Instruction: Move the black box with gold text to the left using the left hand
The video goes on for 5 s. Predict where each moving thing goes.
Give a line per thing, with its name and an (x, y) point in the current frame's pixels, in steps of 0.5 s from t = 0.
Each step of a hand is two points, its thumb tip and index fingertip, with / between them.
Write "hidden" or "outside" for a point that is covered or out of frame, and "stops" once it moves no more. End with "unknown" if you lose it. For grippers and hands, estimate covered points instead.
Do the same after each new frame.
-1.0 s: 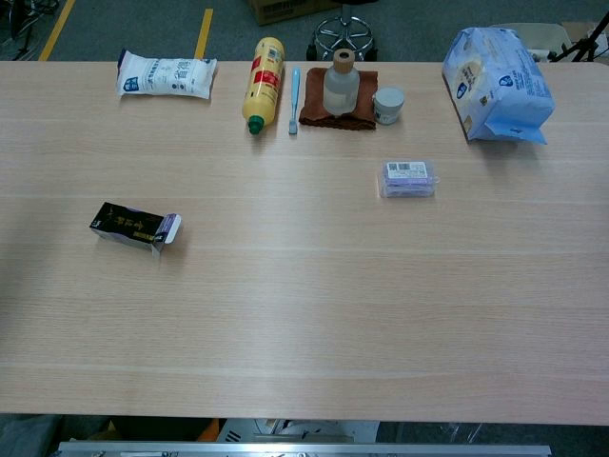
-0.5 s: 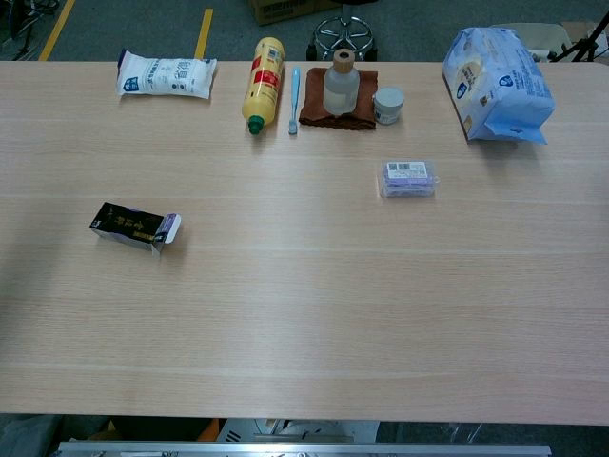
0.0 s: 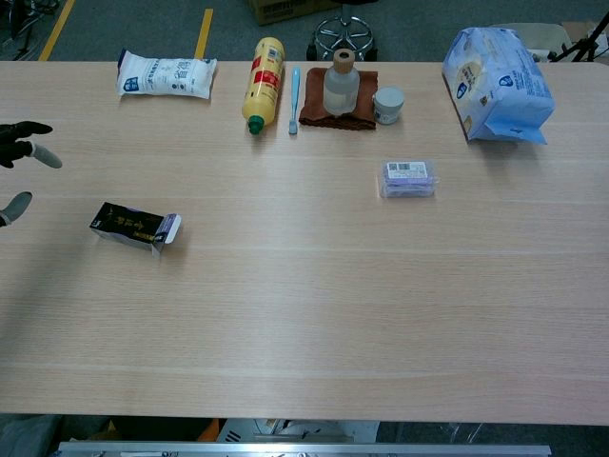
left robot hand: (29, 195)/(60, 165) (60, 216)/(93, 178) (73, 224)/(109, 178) (73, 225)/(108, 172) (69, 230)/(103, 167) (71, 237)/(107, 167) (82, 238)/(119, 169) (94, 238)/(129, 178) (102, 240)/(132, 191) (106, 240)/(130, 199) (104, 237)/(124, 203)

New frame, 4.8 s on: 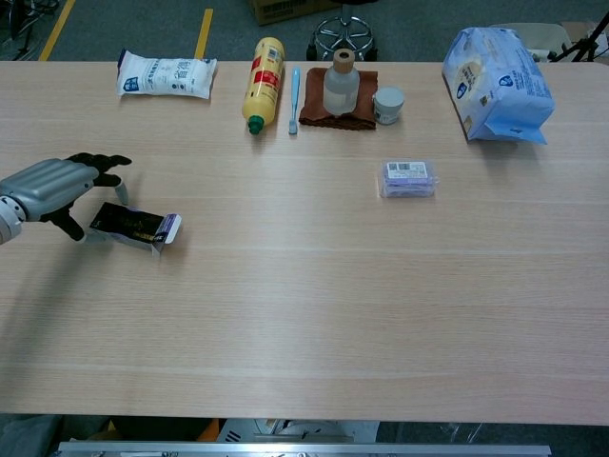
black box with gold text: (134, 228) (133, 228) (130, 223) (121, 210) (107, 193) (78, 144) (58, 137) (50, 179) (58, 220) (60, 237) (59, 238)
left robot hand: (105, 238)/(126, 203) (104, 236)/(122, 203) (98, 228)/(118, 197) (84, 212)/(108, 181) (68, 193)/(94, 162) (34, 139)/(59, 114) (14, 138)/(35, 106) (17, 192)/(30, 155) (12, 233)/(36, 196) (18, 228)/(45, 189) outside

